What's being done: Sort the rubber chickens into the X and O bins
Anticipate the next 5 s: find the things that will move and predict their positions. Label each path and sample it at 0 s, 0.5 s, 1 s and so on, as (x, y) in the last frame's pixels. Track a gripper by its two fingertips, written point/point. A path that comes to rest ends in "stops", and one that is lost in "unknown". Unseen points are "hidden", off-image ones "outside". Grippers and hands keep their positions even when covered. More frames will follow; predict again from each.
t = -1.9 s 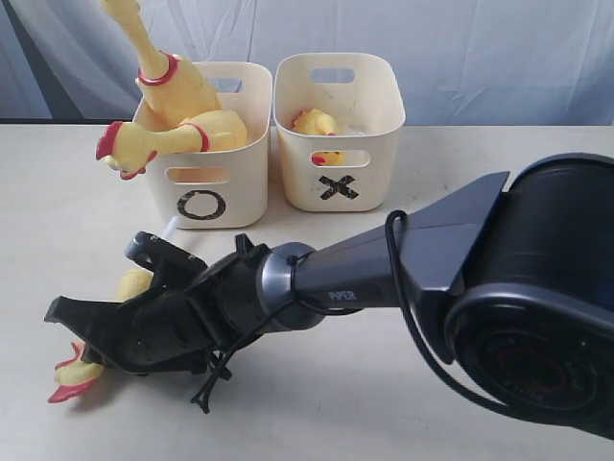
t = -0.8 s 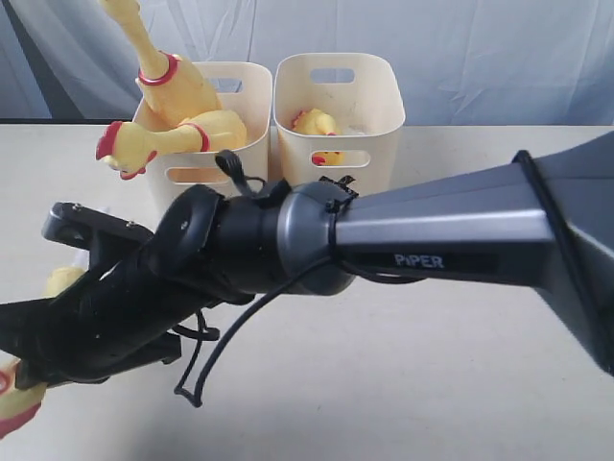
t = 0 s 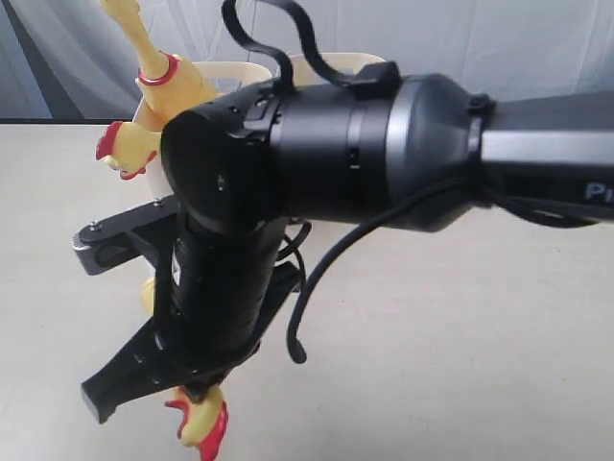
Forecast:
rubber chicken head and neck with white tube: (177, 352) (231, 285) (296, 137) (331, 74) (342, 62) (361, 65) (362, 82) (349, 128) stops
robot's right gripper: (183, 392)/(195, 383) (248, 322)/(260, 313) (307, 163)/(319, 158) (340, 79)/(351, 75) (345, 63)/(353, 57) (376, 70)/(384, 66) (368, 91)/(376, 88) (356, 100)/(380, 90) (404, 25)/(404, 25) (461, 18)/(461, 18) outside

